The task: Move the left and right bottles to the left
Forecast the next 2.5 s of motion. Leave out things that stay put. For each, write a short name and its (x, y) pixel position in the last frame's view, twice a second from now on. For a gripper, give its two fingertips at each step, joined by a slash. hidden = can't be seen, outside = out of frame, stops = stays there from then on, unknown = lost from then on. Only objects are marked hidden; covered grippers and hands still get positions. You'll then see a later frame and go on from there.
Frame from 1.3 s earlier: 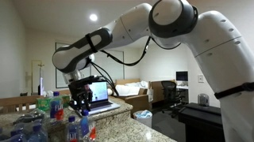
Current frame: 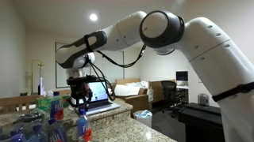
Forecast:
Fiji water bottle with blue cap: (84, 127) (91, 129) (98, 130) (102, 131) stops
Fiji water bottle with blue cap: (58, 134) (58, 134) (58, 134) (62, 137) (71, 140) (73, 140)
gripper: (87, 111)/(81, 113) (87, 111)/(77, 114) (87, 109)/(71, 115) (80, 111)/(63, 119) (77, 108)/(57, 118) (97, 97)/(79, 104)

